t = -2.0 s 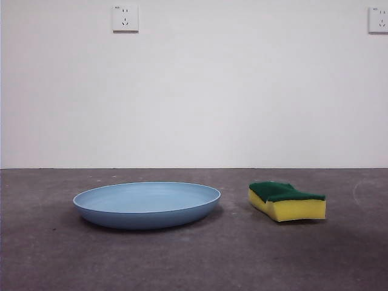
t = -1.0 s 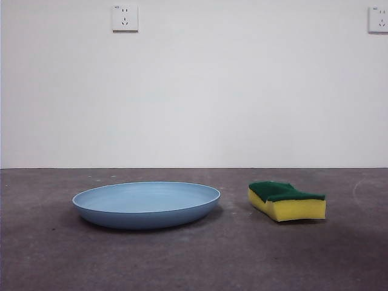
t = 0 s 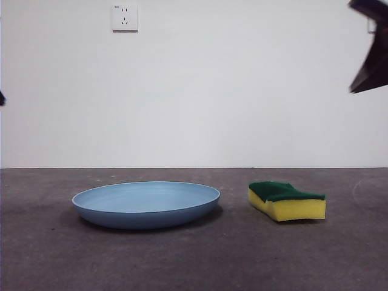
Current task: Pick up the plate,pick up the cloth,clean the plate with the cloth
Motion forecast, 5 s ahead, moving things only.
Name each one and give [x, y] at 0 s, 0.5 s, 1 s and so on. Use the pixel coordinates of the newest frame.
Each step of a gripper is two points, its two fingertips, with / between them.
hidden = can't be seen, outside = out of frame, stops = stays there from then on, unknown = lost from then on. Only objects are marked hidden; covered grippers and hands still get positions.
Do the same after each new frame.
blue plate: [147, 205] [147, 205] [147, 205] [147, 205] [147, 205] [148, 191] [149, 133] [144, 113] [150, 116] [185, 120] [227, 115]
yellow and green sponge: [287, 201] [287, 201] [287, 201] [287, 201] [287, 201] [287, 201] [287, 201] [286, 202] [274, 177] [243, 87] [211, 97]
left gripper: [4, 104]/[0, 110] [51, 132]/[33, 141] [95, 144]/[66, 158] [103, 189]/[76, 203] [100, 201]/[84, 205] [100, 184]/[94, 186] [106, 122]/[101, 122] [104, 101]/[99, 101] [110, 101]/[105, 102] [141, 103]/[136, 103] [173, 97]/[168, 98]
right gripper: [350, 90]/[353, 93] [313, 114]/[336, 126] [305, 113]/[339, 131] [305, 113]/[339, 131] [302, 111]/[336, 130] [287, 105]/[321, 122] [282, 128]/[316, 137] [272, 198]/[296, 196] [272, 173]/[279, 174] [243, 83]/[249, 85] [211, 92]/[218, 94]

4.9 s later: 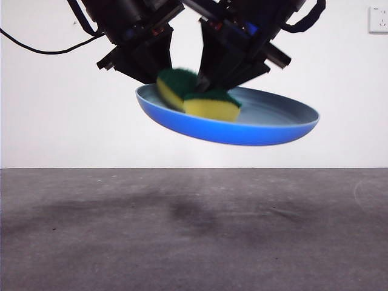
blue plate: [227, 115] [223, 118] [227, 115] [229, 115] [227, 115] [189, 128] [158, 171] [153, 194] [153, 201] stops
yellow and green sponge: [199, 96] [260, 103] [208, 89] [269, 103] [240, 122] [264, 75] [295, 14] [295, 24] [280, 141] [292, 196] [295, 199]
left gripper: [174, 96]/[169, 97] [172, 102]/[166, 102] [172, 98]/[167, 99] [176, 98]/[170, 99] [178, 94]/[172, 95] [146, 105]/[141, 106] [119, 150]/[114, 151] [121, 169]/[99, 168] [138, 74]/[104, 85] [126, 4]/[94, 17] [125, 0]/[92, 14]
right gripper: [199, 90]/[206, 92] [260, 98]/[267, 100] [211, 82]/[217, 85] [269, 98]/[276, 100] [243, 114]/[252, 117] [264, 72]/[271, 74] outside [292, 34]/[299, 35] [281, 137]/[288, 138] [277, 195]/[304, 190] [272, 173]/[310, 173]

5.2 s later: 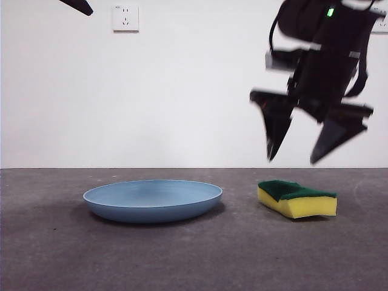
left gripper: [125, 0]/[92, 14] outside [70, 3]/[46, 31] [65, 0]/[42, 43] outside outside outside outside outside outside outside
right gripper: [270, 161]/[312, 163] [309, 45]/[312, 48] [370, 48]/[373, 51] [377, 55]/[381, 60] [379, 56]/[383, 62] [379, 56]/[383, 62] [379, 56]/[383, 62] [379, 56]/[383, 62] outside outside outside

